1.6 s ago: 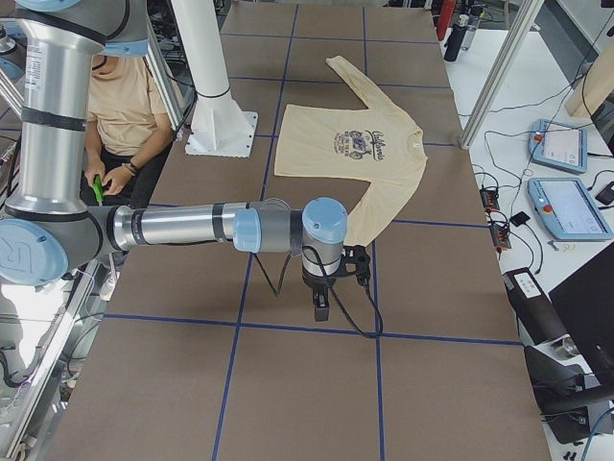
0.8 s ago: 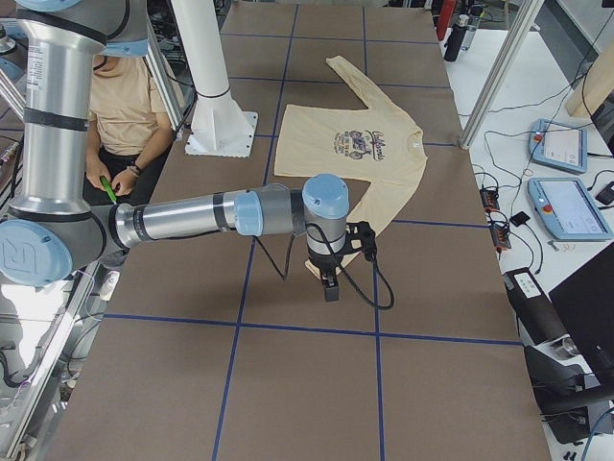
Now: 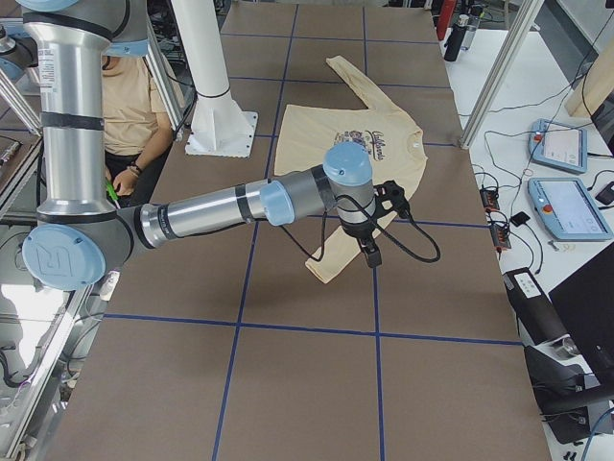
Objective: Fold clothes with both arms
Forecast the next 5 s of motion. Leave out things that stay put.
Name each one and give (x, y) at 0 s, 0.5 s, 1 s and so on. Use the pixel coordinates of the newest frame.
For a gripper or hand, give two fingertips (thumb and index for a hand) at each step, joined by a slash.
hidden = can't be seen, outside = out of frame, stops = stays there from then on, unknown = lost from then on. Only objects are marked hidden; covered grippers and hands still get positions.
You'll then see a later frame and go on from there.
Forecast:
green-handled stick tool: (115, 199) (116, 198) (117, 197) (117, 196) hidden hidden hidden hidden hidden hidden (121, 186)
hand on the right: (114, 182)/(114, 194) (114, 175)/(113, 186) (114, 167)/(112, 178) (114, 163)/(111, 174) outside outside outside outside outside outside (108, 153)/(105, 162)
robot's right gripper: (357, 235)/(372, 263) (358, 217)/(367, 245) (339, 233)/(343, 259) (331, 262)/(333, 286) (328, 264)/(330, 284) (327, 267)/(329, 282) (328, 272)/(328, 272) (344, 240)/(344, 241) (383, 175)/(383, 175) (391, 121)/(391, 122) (391, 99)/(392, 99)

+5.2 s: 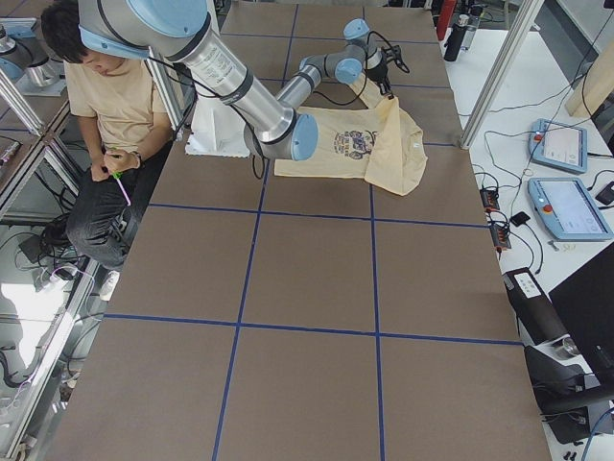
hand on the left: (108, 171)/(105, 179) (118, 156)/(115, 164) (125, 145)/(123, 153) (125, 143)/(124, 151) outside outside outside outside outside outside outside
robot's left gripper: outside outside outside outside/(357, 2) (359, 15)/(353, 22) (348, 31)/(343, 39) (343, 47)/(341, 54) (345, 53)/(343, 58) (344, 56)/(343, 61) stops
robot's right gripper: (386, 94)/(386, 95) (377, 88)/(377, 89) (381, 73)/(380, 82) (390, 76)/(389, 91) (386, 110)/(390, 127) (364, 162)/(372, 184) (351, 190)/(359, 215) stops

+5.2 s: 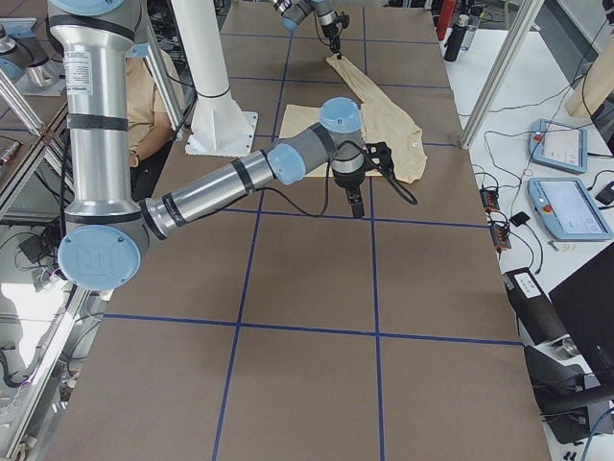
hand on the left: outside outside outside outside outside outside outside outside outside (81, 62)/(75, 56) (84, 85)/(77, 81)
robot's left gripper: (341, 60)/(340, 61) (341, 60)/(341, 60) (351, 63)/(351, 63) (370, 66)/(370, 66) (391, 83)/(391, 83) (392, 119)/(392, 119) (391, 143)/(391, 143) (391, 145)/(399, 149) (381, 141)/(390, 150) (358, 116)/(362, 124) (333, 81)/(331, 88)
robot's right gripper: (350, 191)/(358, 217) (350, 191)/(358, 217) (351, 191)/(359, 217) (353, 192)/(360, 218) (353, 192)/(361, 218) (354, 192)/(361, 218) (354, 192)/(361, 217) (354, 190)/(361, 216) (355, 183)/(361, 209) (348, 163)/(351, 188) (327, 147)/(327, 169)

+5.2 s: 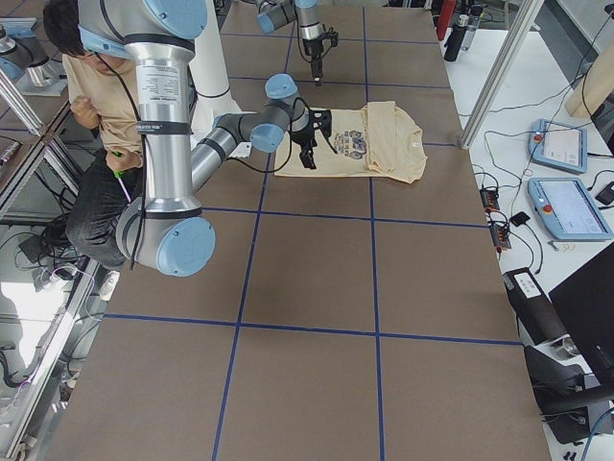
hand on the left: (86, 99)/(79, 97) (91, 100)/(85, 97) (92, 99)/(87, 96) (83, 93)/(76, 92) (76, 73)/(67, 69) (74, 63)/(65, 57) (76, 65)/(68, 58) (78, 65)/(70, 59) (80, 65)/(72, 58) stops
robot's left gripper: (323, 80)/(321, 87) (301, 89)/(299, 97) (294, 97)/(292, 105) (293, 103)/(292, 110) stops
robot's right gripper: (316, 147)/(315, 168) (303, 149)/(302, 169) (302, 149)/(301, 169) (302, 149)/(301, 168) (302, 149)/(301, 168) (302, 149)/(301, 169) (297, 152)/(295, 171) (289, 160)/(287, 176) (281, 166)/(281, 177) (278, 170)/(278, 178) (278, 171)/(278, 178)

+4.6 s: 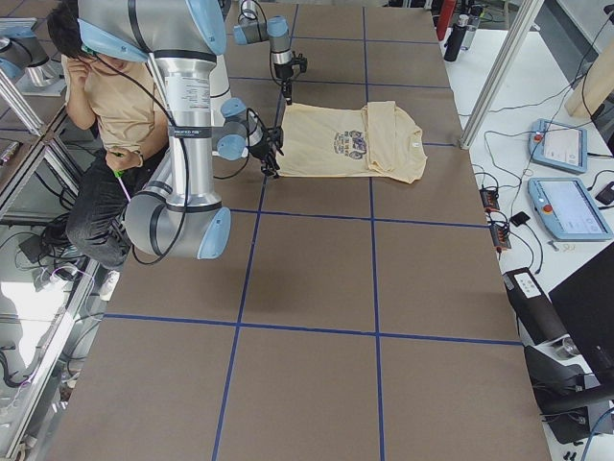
yellow long-sleeved shirt: (349, 142) (349, 142) (348, 140) (346, 137) (344, 134) (342, 134) stops
hand on the left: (83, 63)/(77, 58) (83, 63)/(76, 58) (81, 64)/(74, 58) (80, 66)/(72, 59) (79, 67)/(70, 60) (79, 67)/(71, 61) (80, 67)/(71, 61) (80, 67)/(72, 61) (78, 83)/(70, 81) (83, 103)/(77, 103) (87, 100)/(80, 99)
robot's left gripper: (291, 106)/(291, 106) (291, 106)/(291, 106) (291, 106)/(291, 106) (290, 104)/(290, 105) (280, 89)/(280, 89) (264, 61)/(264, 62) (282, 72)/(282, 73) (317, 79)/(317, 79) (334, 79)/(334, 79) (346, 91)/(347, 92) (353, 99)/(353, 99)
robot's right gripper: (278, 171)/(278, 178) (278, 171)/(278, 177) (278, 172)/(278, 174) (279, 169)/(279, 169) (278, 145)/(278, 145) (256, 120)/(256, 120) (282, 125)/(282, 125) (325, 134)/(325, 134) (350, 140)/(350, 141) (362, 146)/(362, 146) (366, 154)/(366, 155)

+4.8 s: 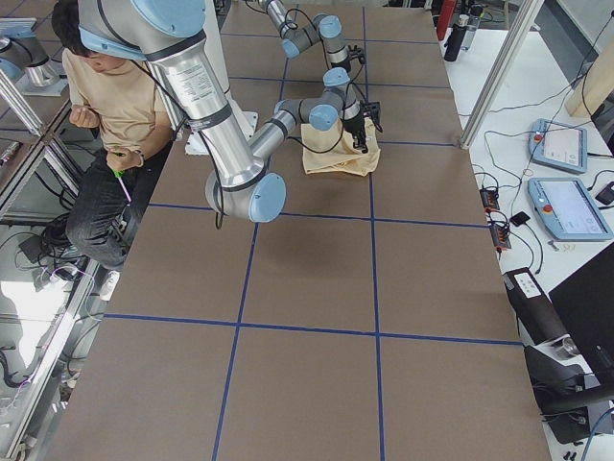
yellow long-sleeved shirt: (339, 138) (339, 138) (339, 138) (339, 138) (339, 138) (339, 138) (339, 138) (339, 138) (339, 138) (337, 135) (349, 123)
hand on the left: (90, 111)/(84, 112) (81, 85)/(74, 82) (73, 60)/(64, 52) (76, 62)/(67, 54) (79, 64)/(70, 57) (79, 76)/(70, 72) (79, 88)/(70, 87) (88, 126)/(81, 130) (99, 170)/(94, 179) (101, 178)/(96, 188) (101, 170)/(96, 179)
robot's left gripper: (351, 98)/(351, 98) (356, 95)/(356, 97) (353, 78)/(352, 87) (331, 83)/(330, 91) (309, 98)/(309, 106) (305, 104)/(304, 110) (302, 107)/(302, 111) (301, 110)/(301, 110) (308, 106)/(308, 106) (329, 96)/(329, 96) (368, 84)/(368, 84)
robot's right gripper: (365, 152)/(365, 152) (369, 151)/(368, 158) (374, 142)/(373, 159) (378, 147)/(380, 165) stops

